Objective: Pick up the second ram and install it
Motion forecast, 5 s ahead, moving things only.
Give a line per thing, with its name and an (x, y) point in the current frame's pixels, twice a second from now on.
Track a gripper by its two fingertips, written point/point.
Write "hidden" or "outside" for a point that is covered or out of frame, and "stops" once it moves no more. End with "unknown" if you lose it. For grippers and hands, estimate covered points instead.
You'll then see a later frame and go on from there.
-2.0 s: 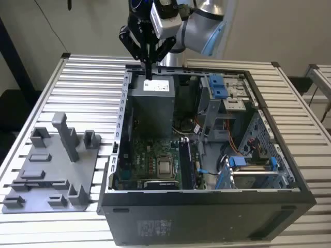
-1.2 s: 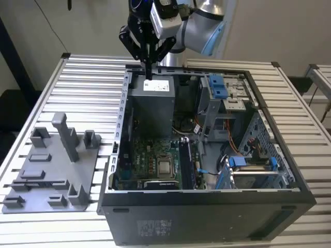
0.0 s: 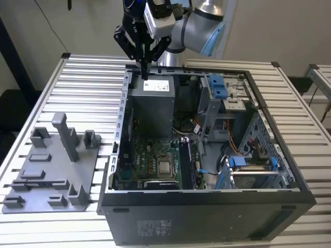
robot gripper: (143, 79)/(146, 79) (141, 79)/(144, 79) (138, 79)/(141, 79) (135, 79)/(138, 79) (132, 79)/(135, 79) (129, 79)/(133, 79) (126, 79)/(129, 79) (123, 79)/(126, 79) (118, 79)/(122, 79) (114, 79)/(117, 79) (111, 79)/(114, 79)

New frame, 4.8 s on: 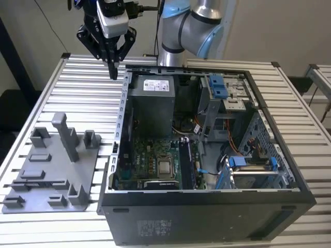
robot gripper: (112, 79)/(115, 79) (109, 79)/(112, 79) (105, 79)/(109, 79) (101, 79)/(104, 79) (98, 79)/(101, 79) (95, 79)/(98, 79) (91, 79)/(94, 79) (87, 79)/(90, 79) (82, 79)/(85, 79) (76, 79)/(80, 79) (71, 79)/(74, 79)

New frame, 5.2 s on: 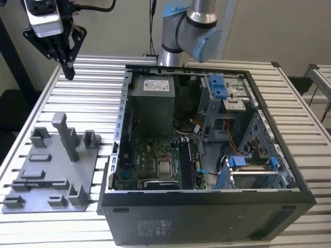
robot gripper: (68, 79)/(71, 79) (64, 79)/(67, 79) (59, 80)/(62, 80) (54, 80)/(57, 80) (49, 80)/(52, 80) (44, 80)/(47, 80) (40, 80)/(43, 80) (35, 80)/(38, 80) (31, 80)/(34, 80) (29, 80)/(33, 80) (28, 80)/(31, 80)

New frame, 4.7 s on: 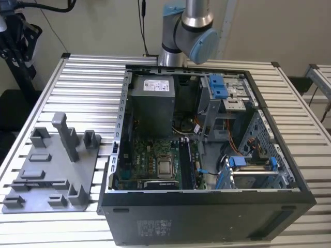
robot gripper: (29, 80)/(32, 80) (27, 81)/(30, 81) (26, 82)/(29, 82) (24, 85)/(27, 85) (21, 88)/(25, 88) (19, 91)/(22, 91) (17, 95)/(20, 95) (14, 98)/(17, 98) (10, 101)/(13, 101) (7, 106)/(10, 106) (5, 109)/(8, 109)

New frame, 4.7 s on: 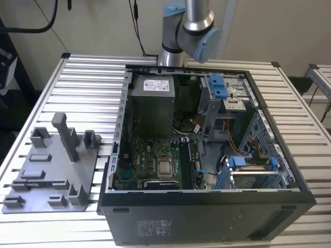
robot gripper: (5, 108)/(8, 108) (4, 110)/(7, 110) (3, 111)/(6, 111) (2, 113)/(5, 113) (1, 115)/(4, 115) stops

